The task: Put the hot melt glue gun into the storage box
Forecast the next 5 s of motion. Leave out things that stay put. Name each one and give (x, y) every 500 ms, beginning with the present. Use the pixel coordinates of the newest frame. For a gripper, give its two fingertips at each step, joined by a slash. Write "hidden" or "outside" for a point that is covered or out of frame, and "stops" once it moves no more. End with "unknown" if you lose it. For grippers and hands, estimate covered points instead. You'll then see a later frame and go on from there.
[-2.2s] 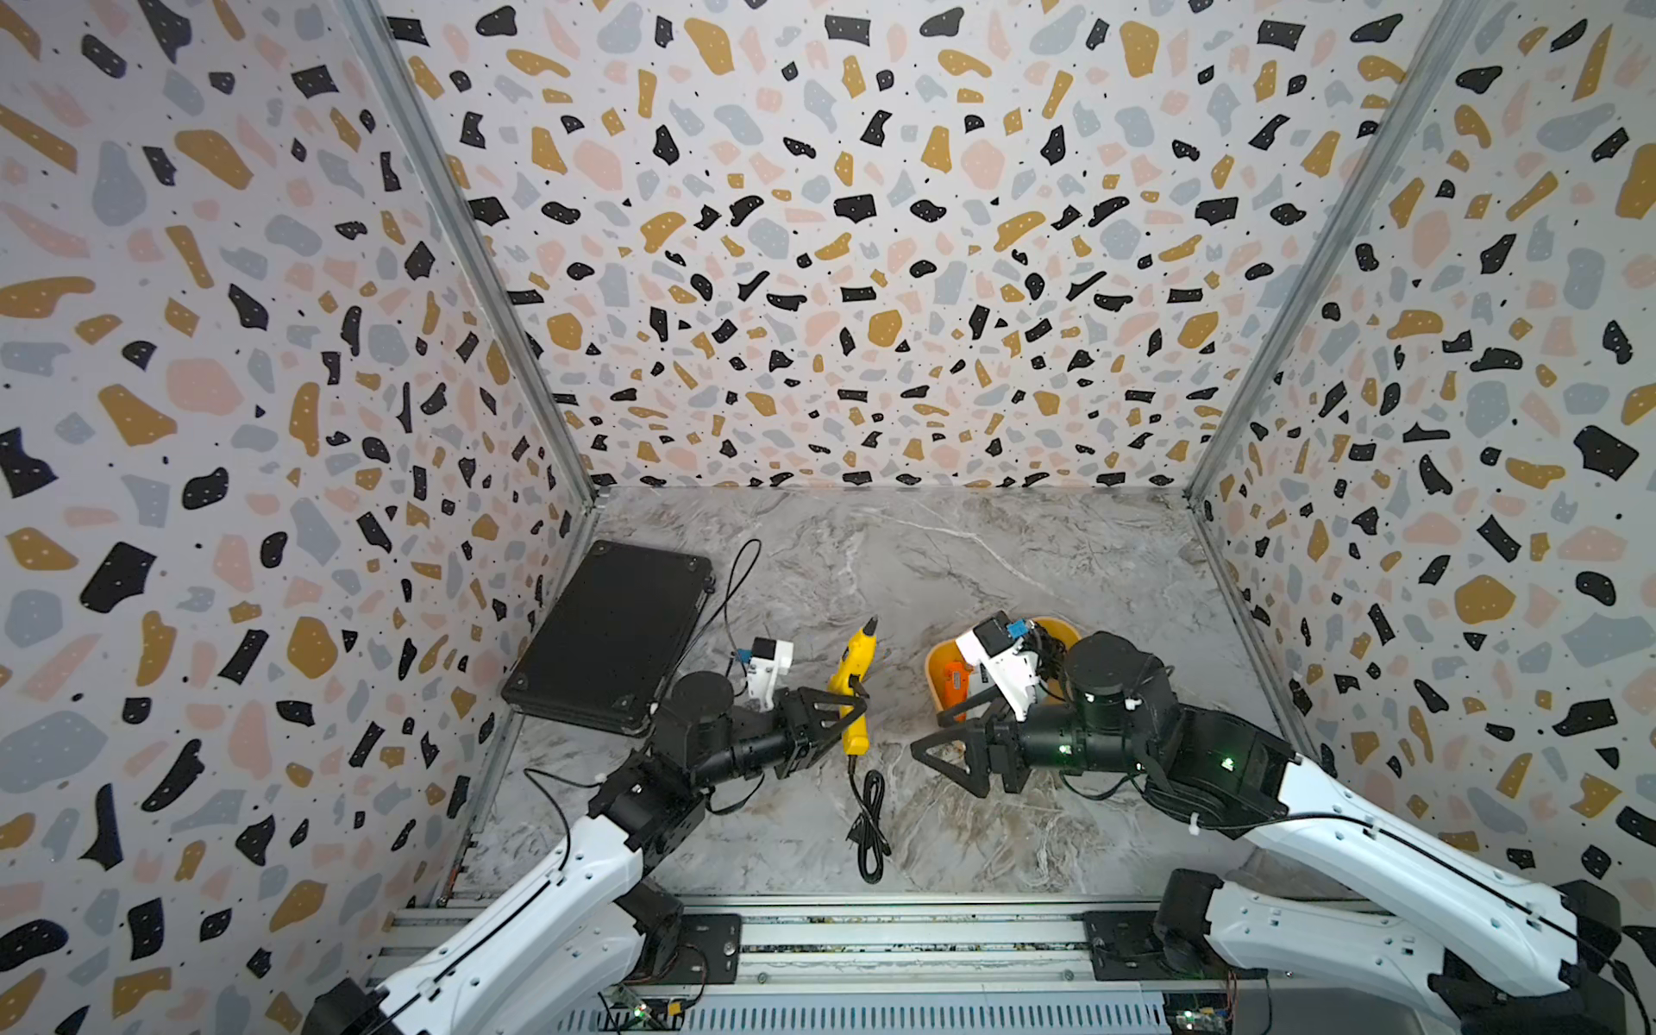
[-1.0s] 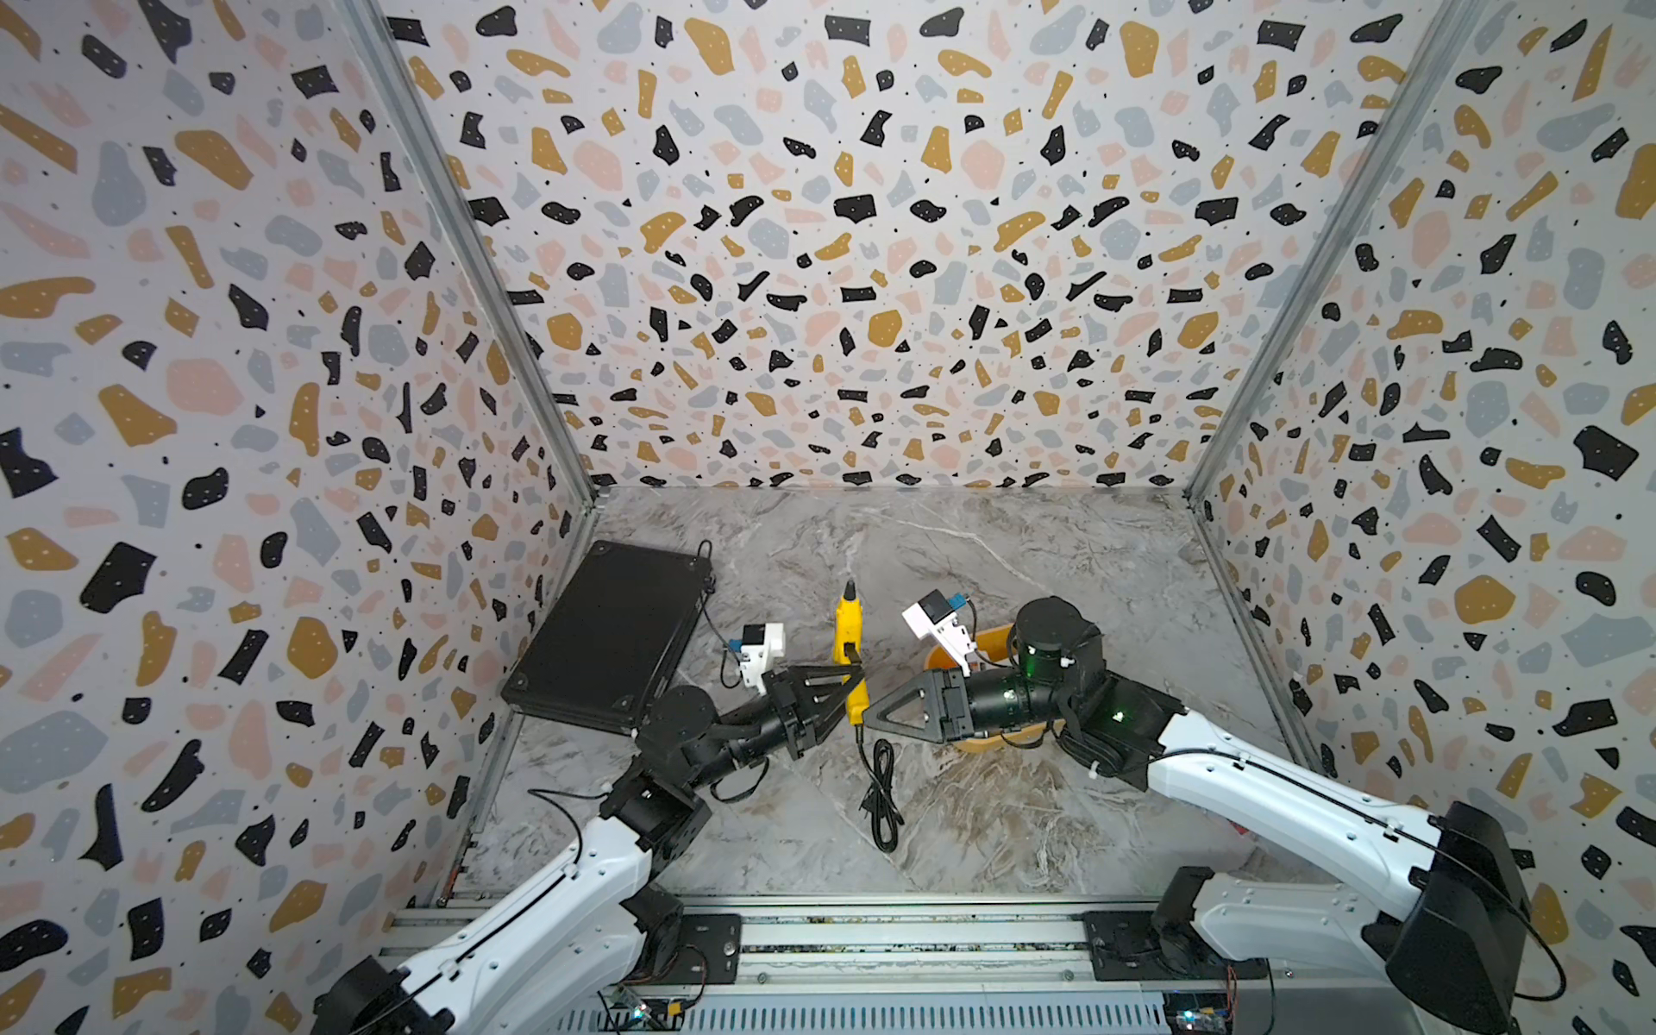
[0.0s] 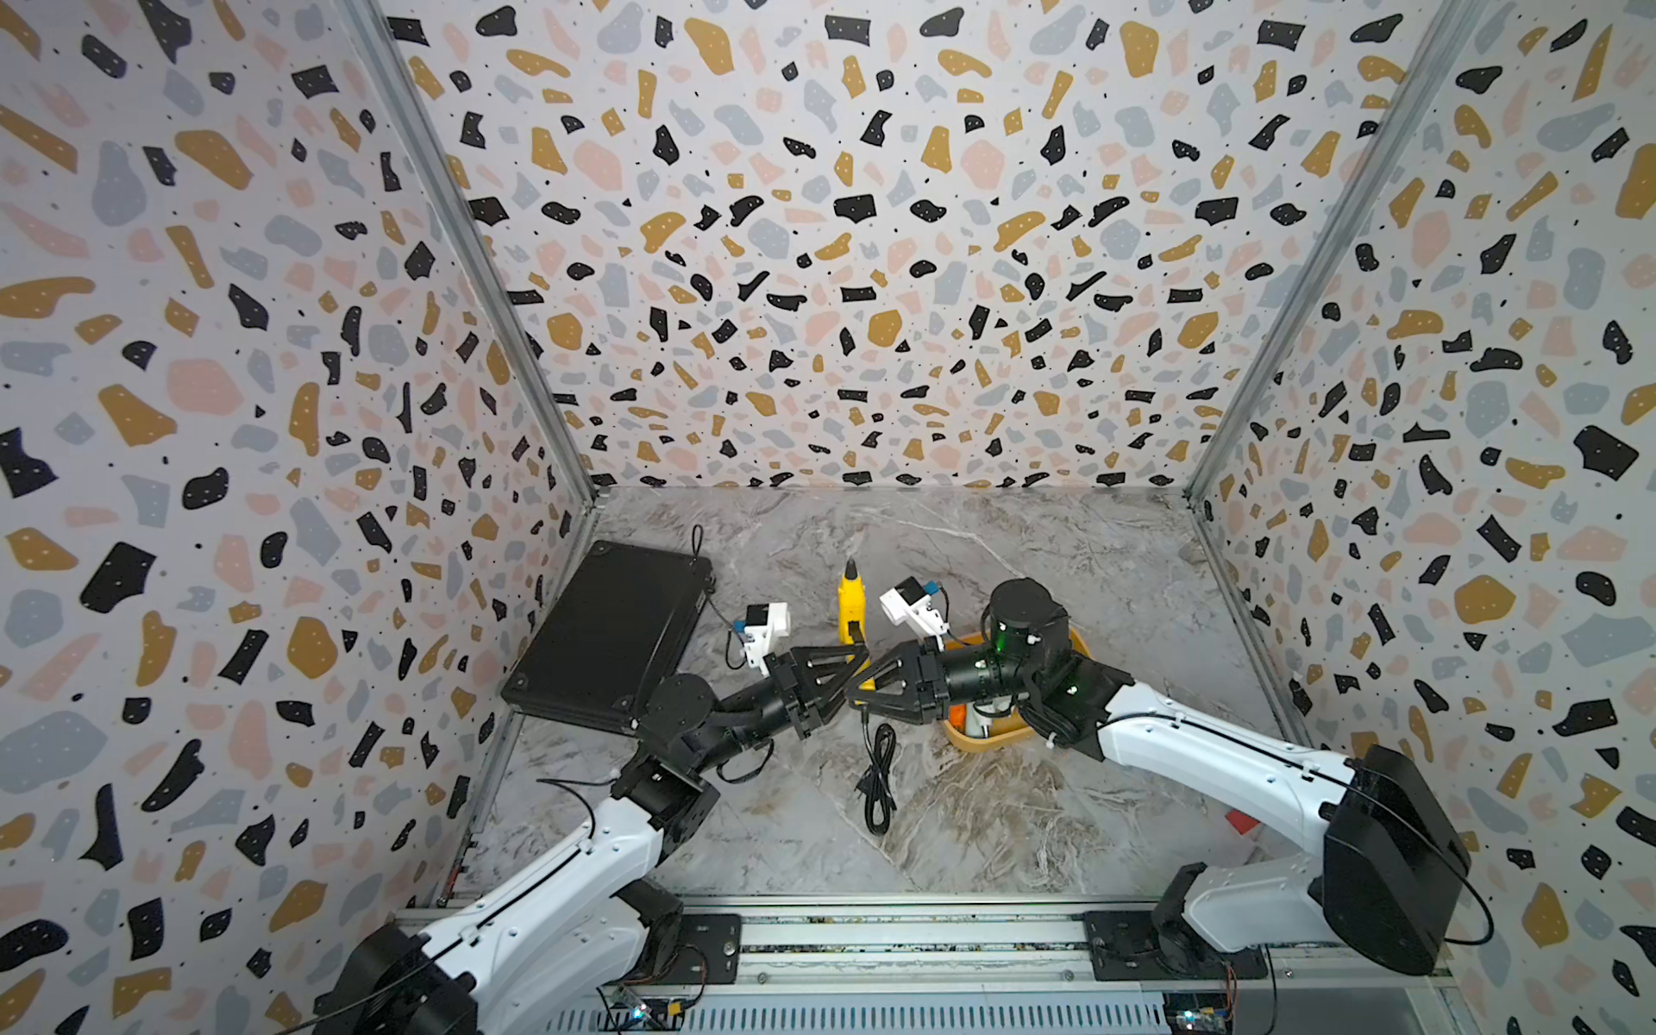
yellow hot melt glue gun: (851, 626) (851, 630) (890, 648) (953, 692) (976, 730) (966, 742) (963, 745) (963, 716) (982, 646) (1005, 644) (1003, 652)
robot's left gripper: (867, 665)/(865, 653) (864, 668)/(862, 651) (842, 702)/(849, 679) (816, 664)/(830, 635) (864, 721)/(896, 706) (908, 734)/(941, 718) (944, 745)/(968, 733) (949, 720)/(963, 713) (969, 644)/(979, 633) (1003, 640)/(1013, 629) (994, 664)/(1006, 655)
robot's right gripper: (845, 691)/(850, 702) (848, 689)/(851, 699) (883, 717)/(893, 716) (1012, 735)/(1022, 712) (1022, 756)/(1025, 729) (1009, 761)/(1010, 734) (1002, 762)/(1003, 735) (1021, 748)/(1037, 685) (1106, 733)/(1155, 676) (1139, 745)/(1194, 693) (1140, 746)/(1196, 694)

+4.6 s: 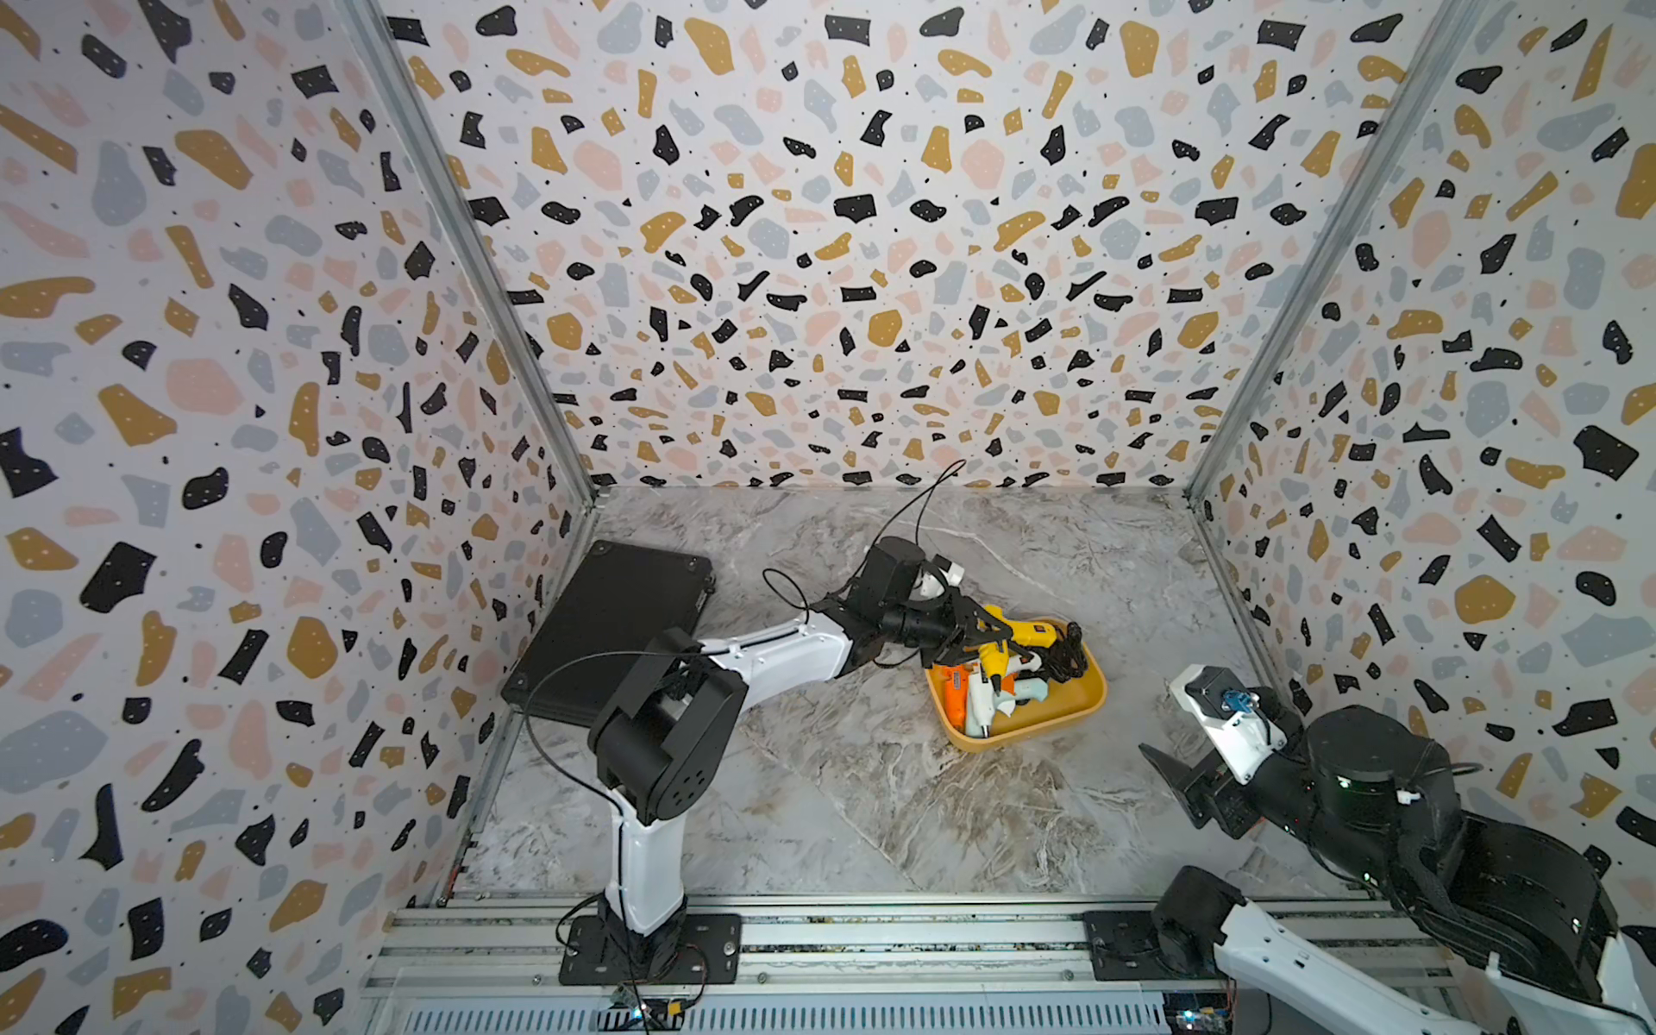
yellow hot melt glue gun: (1009, 644) (1002, 654) (999, 662) (997, 686) (996, 685) (996, 674) (995, 670) stops
robot's left gripper: (1002, 648)/(1012, 637) (991, 668)/(1002, 659) (987, 667)/(1000, 665) (979, 682)/(1006, 683) (975, 677)/(991, 679) (974, 663)/(990, 667) (975, 651)/(991, 656) (961, 654)/(990, 665) (947, 629)/(989, 648) (738, 583)/(818, 596) (587, 691)/(678, 687)
robot's right gripper: (1140, 745)/(1195, 694) (1140, 747)/(1195, 694) (1129, 751)/(1181, 697) (1125, 753)/(1175, 698) (1125, 753)/(1175, 697) (1124, 751)/(1174, 696) (1122, 751)/(1170, 695) (1119, 753)/(1167, 696) (1119, 752)/(1167, 696) (1075, 739)/(1129, 695) (1086, 698)/(1151, 688)

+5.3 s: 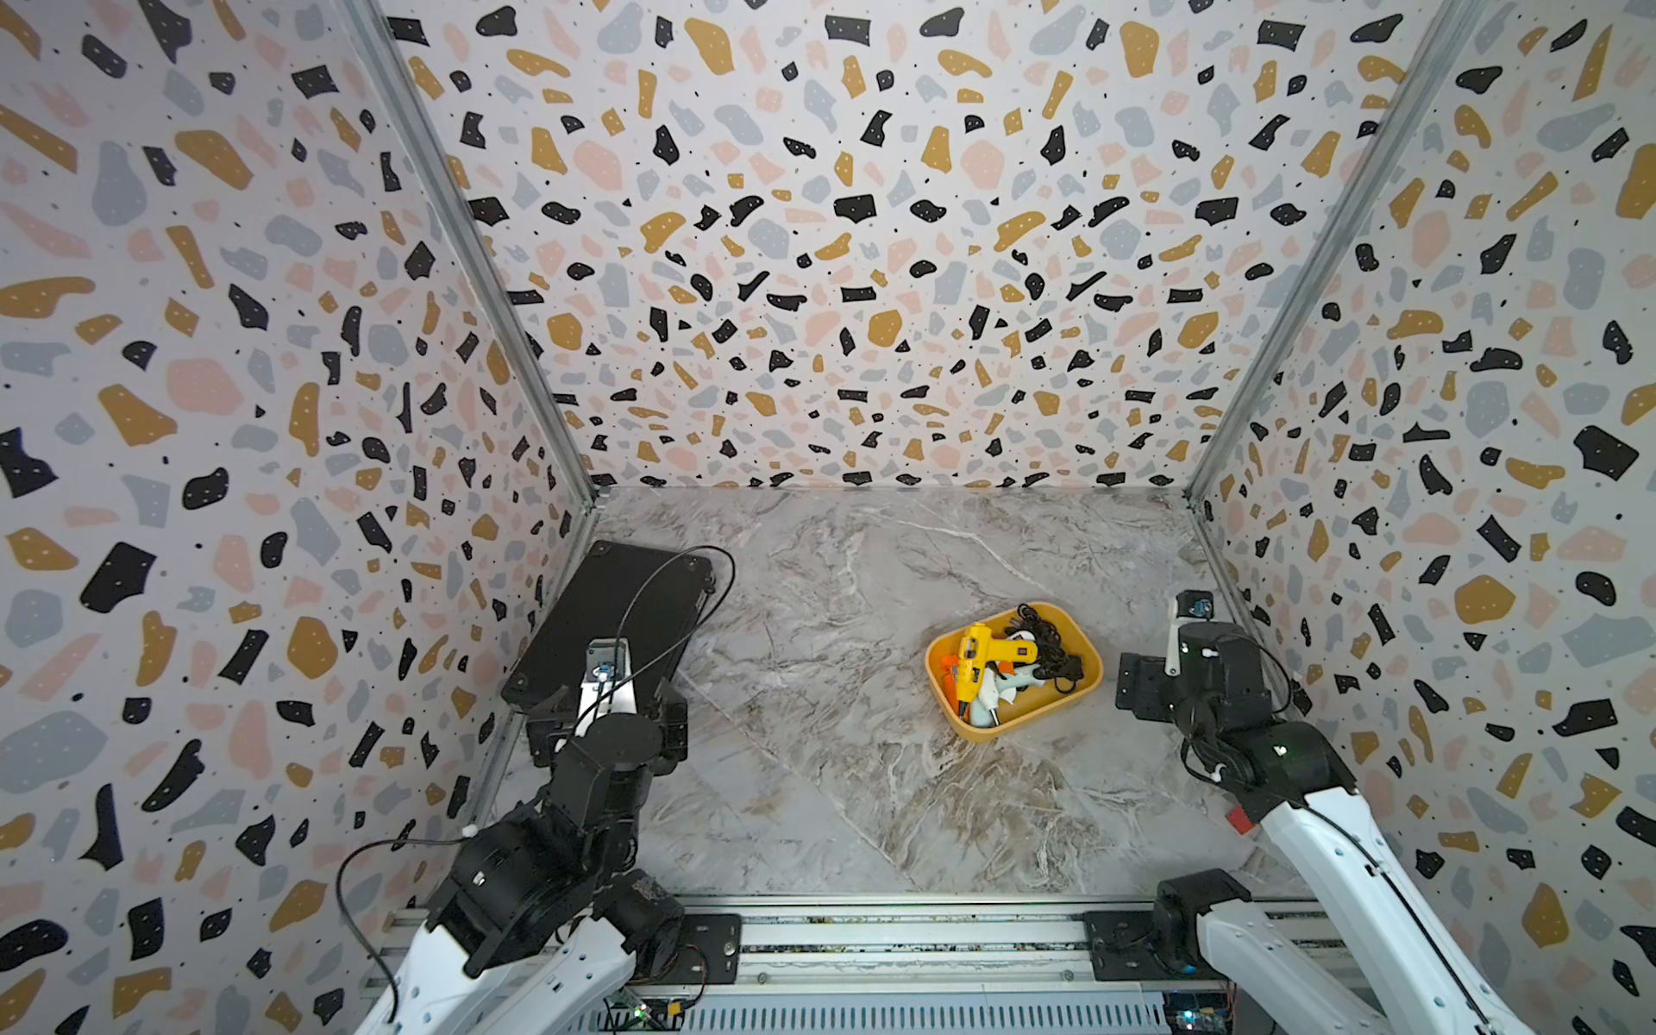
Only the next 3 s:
robot's left gripper: (573, 690)/(666, 684) (607, 691)/(689, 682) (608, 675)/(678, 657) (631, 660)/(697, 647) stops
robot's right gripper: (1126, 662)/(1195, 670) (1121, 675)/(1192, 677) (1098, 639)/(1159, 639) (1090, 641)/(1154, 640) stops

